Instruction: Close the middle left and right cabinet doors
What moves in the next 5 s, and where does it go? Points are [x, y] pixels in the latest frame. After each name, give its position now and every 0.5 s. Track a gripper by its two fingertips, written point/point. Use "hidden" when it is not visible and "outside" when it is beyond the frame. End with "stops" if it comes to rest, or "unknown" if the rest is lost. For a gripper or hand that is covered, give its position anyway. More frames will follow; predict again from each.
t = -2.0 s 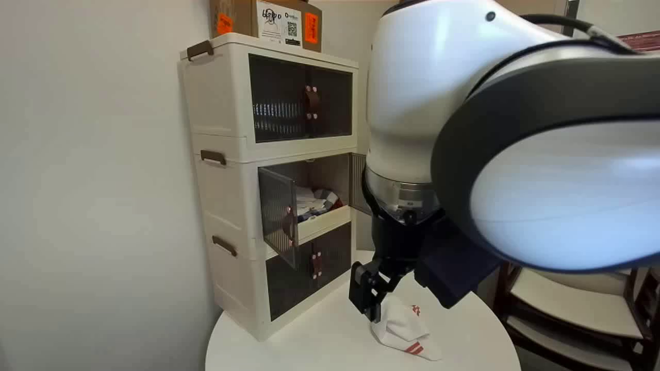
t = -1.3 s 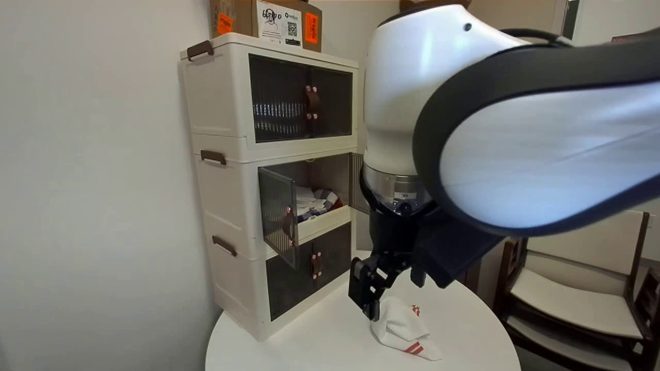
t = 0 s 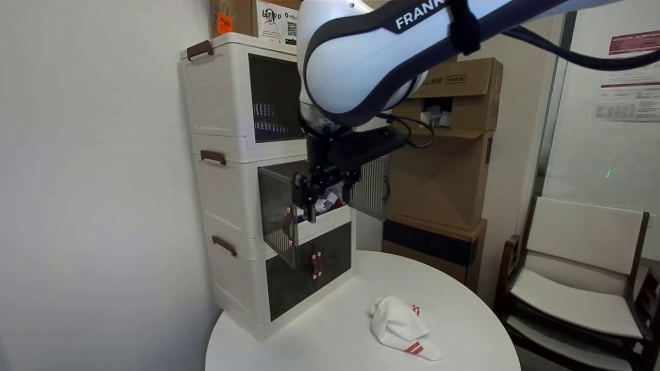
left tinted cabinet door: [278, 214] [278, 214] [278, 214] [284, 212] [294, 206] [297, 203] stops
gripper: [346, 201]/[313, 219] [327, 188]/[294, 204] [313, 185]/[277, 198] [327, 175]/[295, 190] [350, 177]/[320, 195] [373, 169]/[341, 183] [347, 183]/[313, 191] [313, 218]/[276, 232] [327, 223]/[297, 239] [325, 186]/[297, 203] [325, 174]/[299, 189]

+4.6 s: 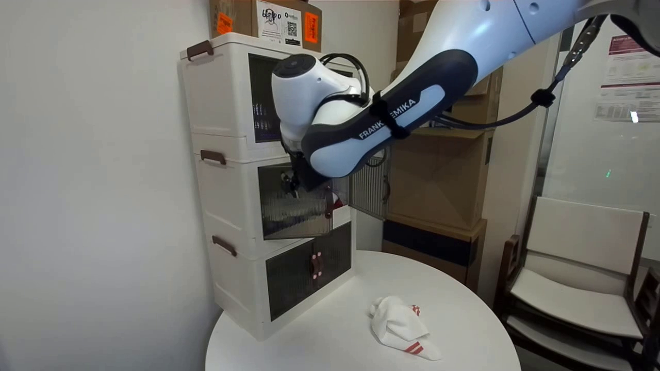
gripper: [324, 179]/[297, 195] [325, 177]/[298, 192] [322, 177]/[294, 190] [313, 182]/[286, 198] [310, 179]/[284, 198] [321, 185]/[296, 203] [316, 186]/[292, 202] [315, 185]/[293, 201] [313, 195]/[288, 210] [329, 201]/[302, 213] [375, 189]/[347, 203]

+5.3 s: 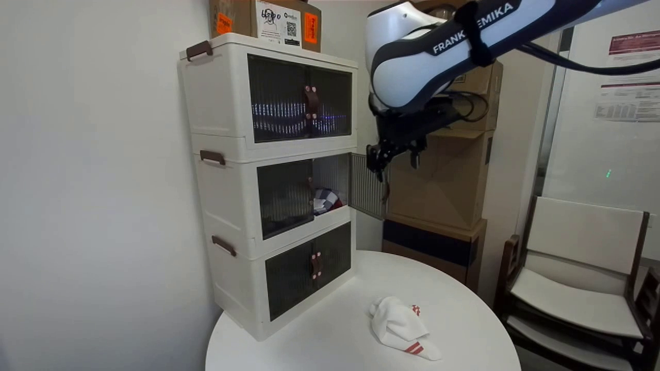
right tinted cabinet door: [368, 184] [368, 184] [368, 184] [368, 185] [367, 185] [363, 186] [353, 187] [345, 188] stops
gripper: [413, 166]/[383, 180] [452, 152]/[423, 166] [437, 157]/[412, 168] [412, 162]/[389, 172] [390, 155]/[367, 164] [367, 163]/[344, 171] [349, 167]/[327, 176] [346, 168]/[324, 176] [347, 168]/[325, 176] [342, 141]/[319, 148] [352, 149]/[329, 155]

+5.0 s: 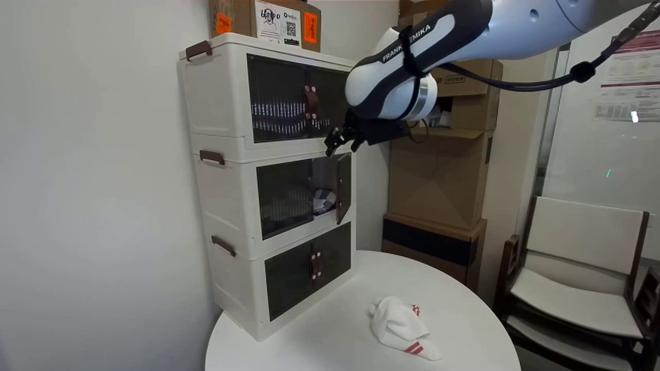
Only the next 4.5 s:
gripper: [352, 149]/[329, 155] [400, 153]/[381, 164] [401, 174]/[383, 186] [366, 185]/[349, 196] [339, 175]/[322, 185] [339, 176]/[322, 187] [346, 183]/[326, 193] [361, 184]/[336, 197] [348, 216]/[313, 233] unknown

